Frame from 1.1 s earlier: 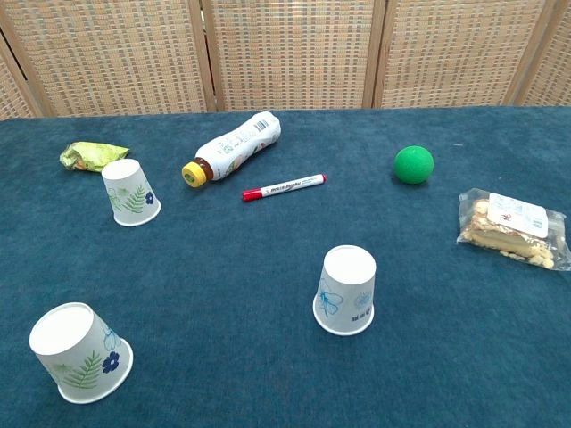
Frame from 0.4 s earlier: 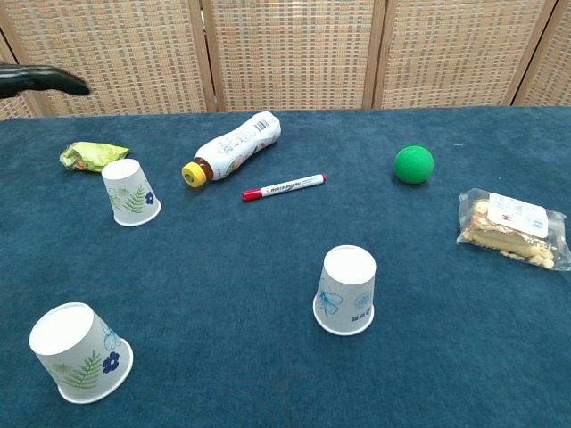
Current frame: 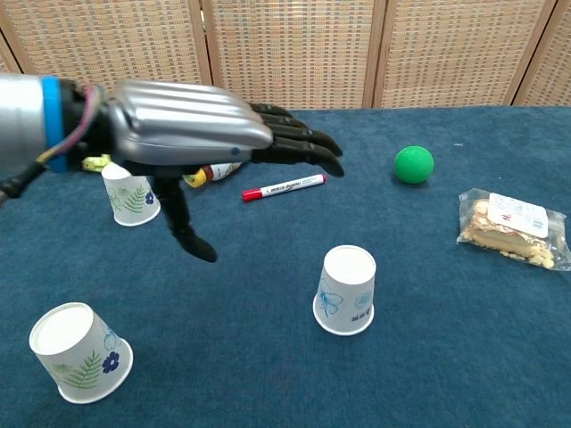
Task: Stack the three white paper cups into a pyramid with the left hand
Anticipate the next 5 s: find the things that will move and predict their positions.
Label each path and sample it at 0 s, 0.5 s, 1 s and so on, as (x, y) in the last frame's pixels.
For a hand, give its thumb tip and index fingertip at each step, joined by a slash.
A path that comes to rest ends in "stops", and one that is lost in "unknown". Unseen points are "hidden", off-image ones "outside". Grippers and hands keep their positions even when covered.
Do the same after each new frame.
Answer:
white paper cup with blue flowers: (345, 291) (345, 291) (332, 293) (314, 253) (242, 267) (173, 322) (154, 354) (151, 362) (149, 366) stops
left robot hand: (211, 257)/(340, 173) (276, 280)/(395, 230) (313, 303)/(360, 276) (295, 264)/(338, 233) (215, 278)/(267, 243) (138, 335)/(200, 299) (118, 366)/(201, 323) (111, 319)/(217, 257) (108, 194)/(192, 114) (98, 174)/(153, 111) (104, 191)/(138, 152)

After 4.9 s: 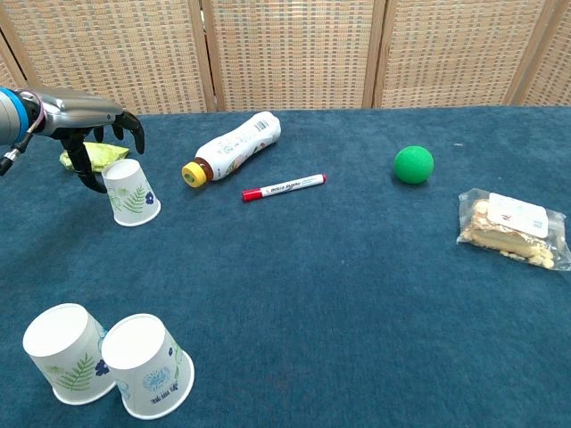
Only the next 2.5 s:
white paper cup with fern print: (130, 193) (124, 192) (125, 189) (77, 240) (63, 281) (72, 305)
left robot hand: (104, 190)/(141, 150) (103, 193)/(125, 161) (93, 190)/(129, 152) (30, 238)/(95, 193) (11, 279)/(84, 231) (14, 300)/(150, 221)

